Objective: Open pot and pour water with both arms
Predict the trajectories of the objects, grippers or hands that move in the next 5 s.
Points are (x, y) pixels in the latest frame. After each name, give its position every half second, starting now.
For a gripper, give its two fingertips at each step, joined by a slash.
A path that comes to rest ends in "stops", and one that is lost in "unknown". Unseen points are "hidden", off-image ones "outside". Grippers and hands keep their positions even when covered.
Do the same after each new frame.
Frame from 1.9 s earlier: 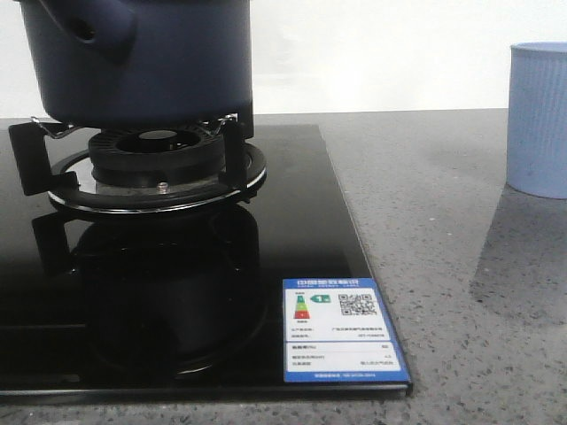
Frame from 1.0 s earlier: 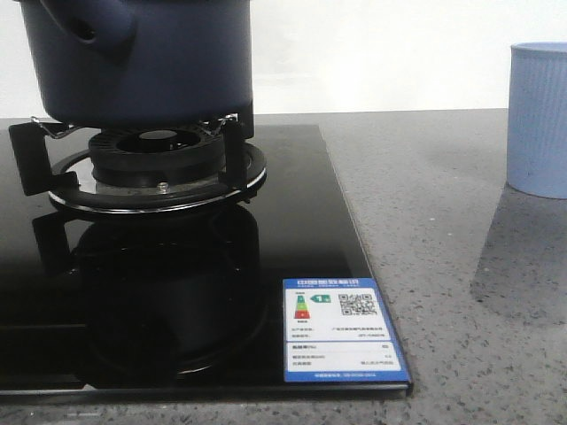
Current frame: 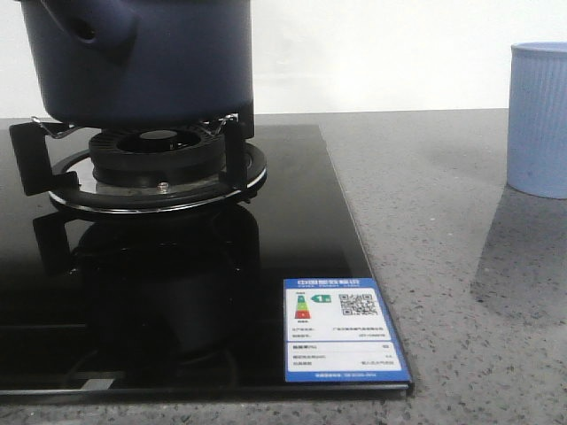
light blue ribbed cup: (540, 120) (540, 120) (540, 120) (540, 120) (540, 120) (540, 119) (515, 69) (496, 32) hidden hidden hidden
right gripper: outside outside (561, 119)/(565, 111) (525, 122)/(560, 111) (516, 131)/(552, 119) (506, 141)/(544, 127) (473, 80)/(512, 70) (450, 34)/(489, 27) outside outside outside

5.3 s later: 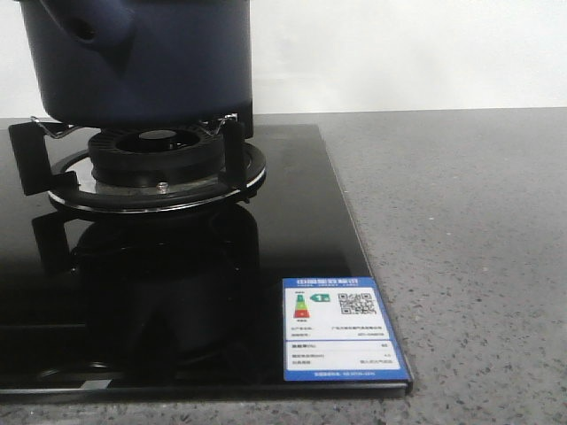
light blue ribbed cup: hidden hidden hidden hidden hidden hidden hidden hidden (561, 37) (556, 78) (551, 117)
right gripper: outside outside outside outside outside outside outside outside (557, 35)/(565, 30) (547, 91)/(565, 82) (536, 142)/(563, 130)

